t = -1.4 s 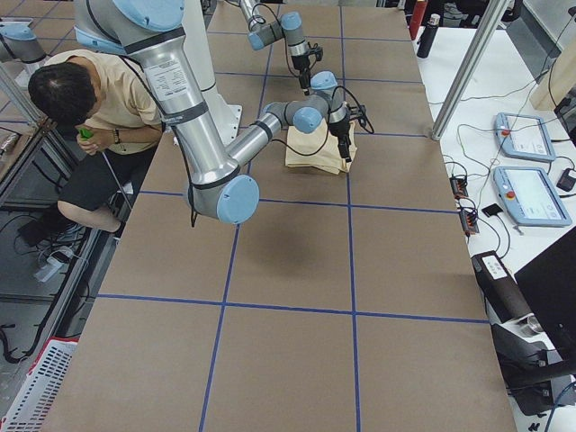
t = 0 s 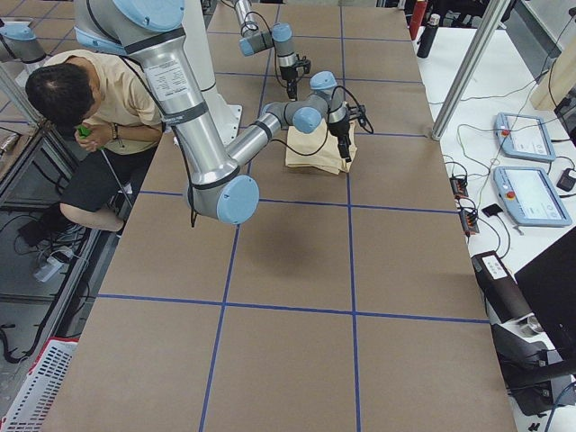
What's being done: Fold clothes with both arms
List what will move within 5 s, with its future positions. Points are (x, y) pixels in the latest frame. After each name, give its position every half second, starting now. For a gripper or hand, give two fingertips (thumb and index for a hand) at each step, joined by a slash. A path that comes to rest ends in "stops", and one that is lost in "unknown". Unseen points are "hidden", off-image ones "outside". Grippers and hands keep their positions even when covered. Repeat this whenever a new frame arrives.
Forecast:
pale yellow shirt: (320, 144) (321, 137) (321, 130) (324, 124) (335, 118) (346, 113) (351, 111) stops
hand on the left: (81, 131)/(76, 139) (79, 132)/(75, 140) (77, 133)/(73, 141) (77, 134)/(74, 143) (82, 135)/(83, 145) (87, 135)/(91, 147) (89, 135)/(95, 148) stops
robot's left gripper: (295, 104)/(295, 107) (294, 105)/(294, 105) (304, 97)/(304, 97) (341, 84)/(341, 84) (381, 87)/(380, 87) (387, 77)/(385, 84) (380, 70)/(376, 82) stops
robot's right gripper: (348, 146)/(349, 162) (348, 146)/(349, 162) (348, 146)/(349, 162) (348, 146)/(348, 162) (348, 145)/(348, 161) (346, 141)/(346, 156) (343, 124)/(338, 139) (334, 121)/(330, 130) (329, 126)/(326, 133) stops

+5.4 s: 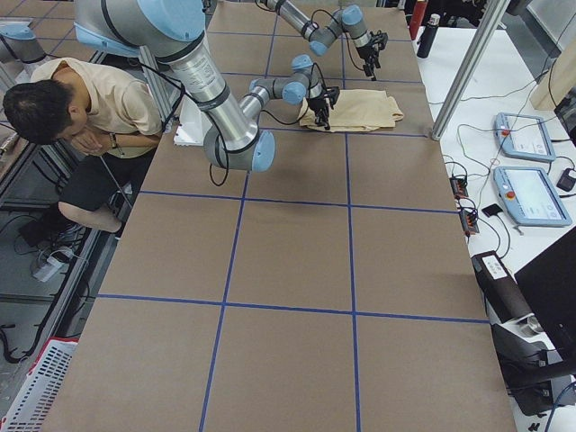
pale yellow shirt: (351, 111) (340, 119) (329, 127) (328, 129) stops
robot's right gripper: (328, 130)/(328, 130) (320, 138)/(320, 138) (302, 144)/(302, 144) (302, 143)/(301, 148) (314, 129)/(310, 142) (311, 136)/(308, 147) (310, 137)/(307, 147) (310, 136)/(308, 146) (310, 140)/(308, 149) stops

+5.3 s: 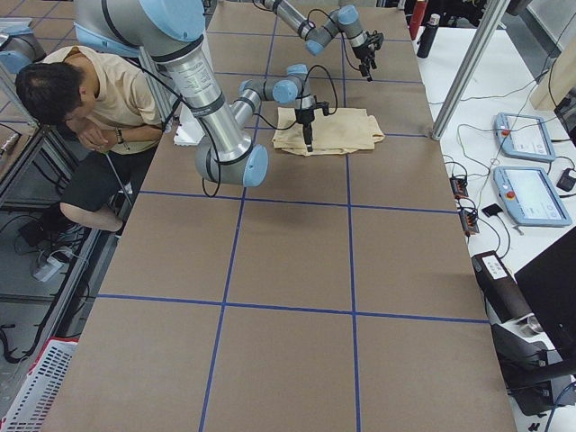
robot's left gripper: (374, 71)/(370, 82) (374, 71)/(370, 83) (373, 72)/(369, 83) (373, 72)/(369, 83) (373, 72)/(369, 83) (373, 72)/(369, 83) (373, 72)/(369, 83) (373, 72)/(369, 84) (373, 72)/(368, 83) (353, 77)/(349, 84) (306, 90)/(303, 97)
robot's right gripper: (310, 144)/(310, 152) (312, 150)/(314, 157) (312, 165)/(313, 172) (322, 146)/(324, 154) (334, 131)/(335, 141) (337, 140)/(338, 148) (339, 146)/(341, 153) (344, 155)/(347, 161) (350, 157)/(354, 162) (335, 131)/(338, 142) (322, 126)/(322, 141)

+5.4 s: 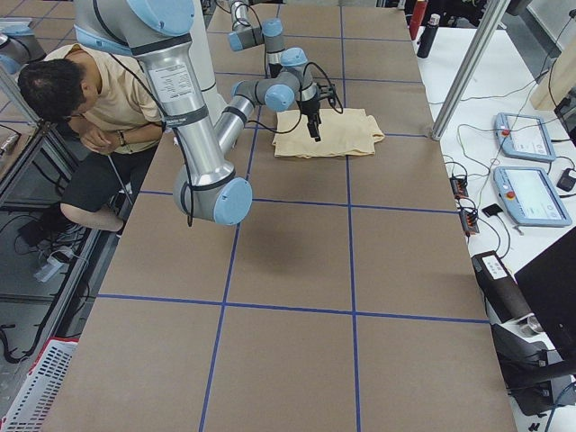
robot's left gripper: (285, 101)/(283, 108) (280, 109)/(279, 113) (280, 110)/(279, 114) (280, 111)/(280, 115) (280, 111)/(280, 116) (279, 112)/(279, 116) (278, 113)/(277, 117) (277, 115)/(277, 117) (278, 113)/(278, 113) stops
robot's right gripper: (319, 125)/(318, 141) (318, 126)/(317, 141) (317, 126)/(317, 142) (317, 126)/(316, 142) (317, 127)/(316, 142) (316, 127)/(316, 142) (316, 127)/(316, 143) (315, 128)/(315, 143) (312, 127)/(311, 143) (300, 124)/(295, 139) (292, 128)/(286, 142)

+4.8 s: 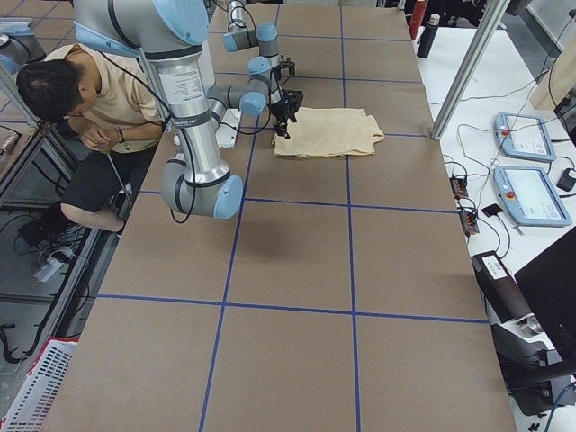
pale yellow shirt: (326, 132) (326, 132) (326, 132) (327, 132) (326, 131) (319, 129) (312, 127) (305, 130) (302, 133) (306, 135) (309, 135)
robot's left gripper: (277, 109)/(277, 109) (277, 109)/(277, 109) (276, 109)/(276, 109) (276, 109)/(276, 109) (276, 109)/(276, 109) (276, 109)/(276, 109) (272, 99)/(272, 99) (262, 82)/(262, 83) (273, 92)/(273, 92) (295, 94)/(295, 94) (312, 98)/(312, 98)
robot's right gripper: (295, 124)/(289, 139) (290, 132)/(284, 143) (290, 137)/(283, 148) (290, 141)/(284, 151) (289, 143)/(288, 144) (291, 140)/(290, 142) (279, 124)/(279, 126) (262, 112)/(261, 113) (282, 117)/(281, 118) (301, 121)/(300, 122) (312, 123)/(312, 124)

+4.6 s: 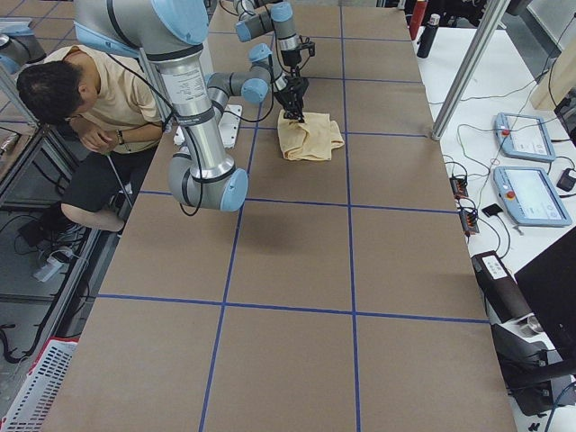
robot's left gripper: (300, 95)/(300, 95) (315, 99)/(315, 100) (323, 102)/(323, 103) (328, 97)/(327, 103) (338, 80)/(333, 89) (340, 77)/(334, 86) (340, 77)/(334, 86) (339, 77)/(334, 86) (339, 78)/(334, 86) (339, 78)/(333, 86) (336, 71)/(330, 79)
robot's right gripper: (303, 122)/(303, 123) (315, 125)/(314, 126) (322, 132)/(322, 133) (334, 126)/(331, 132) (332, 111)/(327, 126) (313, 116)/(308, 130) (312, 127)/(310, 137) (330, 134)/(330, 143) (355, 140)/(357, 148) (359, 134)/(361, 147) (357, 140)/(359, 155)

